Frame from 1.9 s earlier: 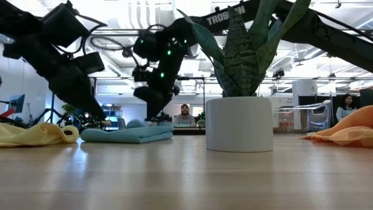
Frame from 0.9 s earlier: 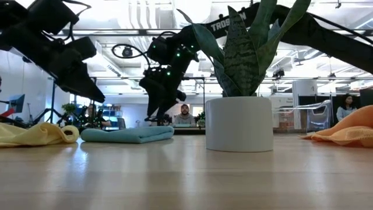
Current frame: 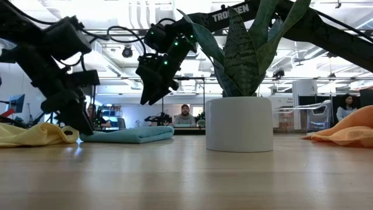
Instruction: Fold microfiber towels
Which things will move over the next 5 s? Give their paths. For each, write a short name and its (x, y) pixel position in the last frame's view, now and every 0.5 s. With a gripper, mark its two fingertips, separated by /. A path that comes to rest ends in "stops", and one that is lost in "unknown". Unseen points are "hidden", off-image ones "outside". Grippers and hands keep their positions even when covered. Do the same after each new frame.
blue microfiber towel: (128, 135) (131, 135) (133, 135) (133, 135) (133, 135) (133, 135) (135, 130) (129, 125) (107, 124) (73, 130) (80, 131)
robot's left gripper: (92, 132)/(90, 136) (97, 136)/(98, 139) (106, 90)/(108, 86) (99, 95)/(99, 89) (98, 96)/(98, 89) (98, 97)/(97, 90) (98, 95)/(97, 88) (96, 83)/(98, 81) (102, 79)/(98, 73) (105, 70)/(100, 64) (111, 103)/(109, 101)
robot's right gripper: (143, 104)/(150, 104) (145, 104)/(151, 104) (145, 104)/(154, 107) (146, 112)/(157, 116) (166, 125)/(179, 126) (167, 128)/(175, 130) (153, 110)/(153, 110) (116, 100)/(116, 100) (87, 102)/(87, 102) (76, 109)/(76, 109) (93, 111)/(93, 111)

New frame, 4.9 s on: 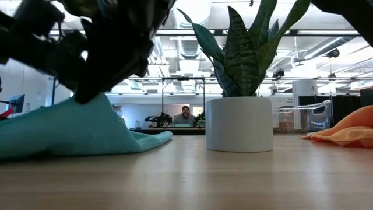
blue microfiber towel: (76, 131) (96, 133) (110, 125) (133, 142) (136, 147) (143, 145) (160, 146) (176, 151) (189, 149) (182, 149) (180, 149)
robot's left gripper: (110, 95)/(109, 93) (116, 119)/(115, 120) (108, 145)/(107, 150) (112, 138)/(112, 143) (116, 133)/(116, 137) (117, 120)/(117, 122) (117, 103)/(111, 98) (125, 114)/(122, 110) (139, 144)/(141, 144) (136, 137)/(137, 137) (128, 94)/(127, 89)
robot's right gripper: (86, 110)/(86, 110) (117, 113)/(117, 113) (140, 84)/(140, 84) (205, 135)/(203, 136) (101, 115)/(108, 113) (147, 150)/(147, 148) (167, 127)/(167, 127) (189, 153)/(184, 152) (186, 182)/(177, 176) (199, 151)/(187, 143) (181, 180)/(176, 168)

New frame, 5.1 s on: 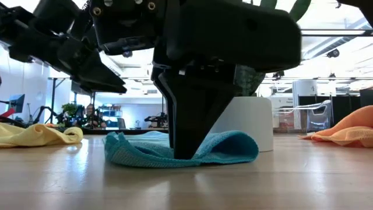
blue microfiber towel: (181, 149) (180, 151) (180, 160) (167, 144) (155, 128) (145, 119) (143, 132) (143, 136) stops
snake plant in white pot: (241, 88) (241, 88) (241, 88) (240, 88) (239, 88) (237, 87) (233, 87) (233, 87) (235, 87) stops
robot's left gripper: (125, 91)/(124, 86) (115, 92)/(114, 89) (114, 99)/(113, 98) (114, 98)/(114, 96) (112, 80)/(111, 76) (98, 75)/(97, 71) (101, 70)/(101, 67) (121, 69)/(119, 67) (108, 67)/(104, 63) (99, 74)/(99, 69) (103, 69)/(104, 65)
robot's right gripper: (179, 179)/(175, 171) (165, 121)/(165, 121) (188, 169)/(178, 163) outside (173, 120)/(173, 120) (136, 107)/(136, 107) (137, 124)/(136, 123) (147, 110)/(145, 107) (143, 101)/(141, 100) (144, 143)/(140, 137) (145, 160)/(141, 149)

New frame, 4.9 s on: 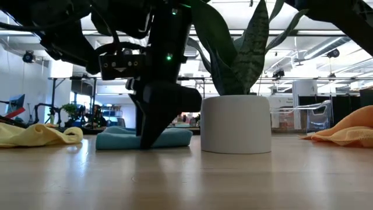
blue microfiber towel: (143, 138) (142, 130) (141, 122) (139, 114) (185, 107) (214, 105) (242, 105) (259, 111) (275, 120) (285, 125) (289, 128)
robot's left gripper: (102, 69)/(103, 65) (103, 68)/(104, 64) (108, 52)/(113, 51) (101, 61)/(106, 61) (100, 54)/(107, 52) (106, 59)/(115, 57) (116, 71)/(126, 69) (119, 70)/(129, 68) stops
robot's right gripper: (146, 160)/(141, 151) (144, 157)/(140, 146) (141, 159)/(140, 153) (141, 103)/(141, 103) (184, 85)/(184, 85) (217, 80)/(217, 80) (252, 79)/(252, 79) (277, 105)/(277, 105) (288, 118)/(288, 118) (297, 123)/(300, 121) (281, 110)/(289, 108)

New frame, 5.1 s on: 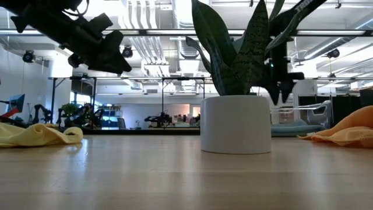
orange microfiber towel: (349, 130) (349, 130) (349, 130) (342, 124) (335, 119) (286, 109) (226, 99) (192, 92) (196, 92) (162, 99) (122, 101)
robot's left gripper: (122, 71)/(130, 70) (135, 60)/(140, 57) (139, 56)/(141, 50) (141, 53)/(143, 47) (143, 49)/(146, 43) (144, 47)/(146, 42) (154, 63)/(162, 60) (168, 84)/(178, 82) (175, 95)/(176, 95) (137, 53)/(137, 53) (129, 56)/(129, 56)
robot's right gripper: (275, 108)/(283, 106) (265, 66)/(268, 68) (365, 120)/(348, 119) outside (363, 129)/(362, 128) (237, 55)/(237, 55) (197, 57)/(197, 57) (193, 56)/(193, 56) (203, 61)/(203, 61) (185, 61)/(186, 61) (132, 87)/(136, 88)

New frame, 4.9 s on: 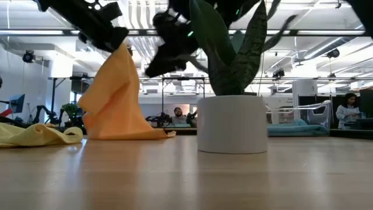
orange microfiber towel: (119, 102) (133, 98) (133, 92) (136, 90) (139, 88) (138, 88) (138, 89) (148, 90) (152, 90) (136, 100) (127, 120)
robot's left gripper: (127, 56)/(127, 56) (133, 38)/(133, 38) (133, 28)/(133, 28) (134, 19)/(134, 19) (134, 20)/(134, 20) (135, 21)/(135, 21) (135, 21)/(135, 21) (149, 24)/(149, 24) (135, 33)/(135, 33) (114, 70)/(114, 70) (108, 97)/(108, 97)
robot's right gripper: (145, 80)/(148, 81) (115, 73)/(123, 75) (105, 78)/(114, 76) (113, 76)/(121, 70) (113, 59)/(121, 55) (111, 64)/(115, 53) (113, 58)/(116, 53) (110, 68)/(115, 60) (138, 79)/(144, 72) (149, 88)/(155, 83) (128, 121)/(136, 117)

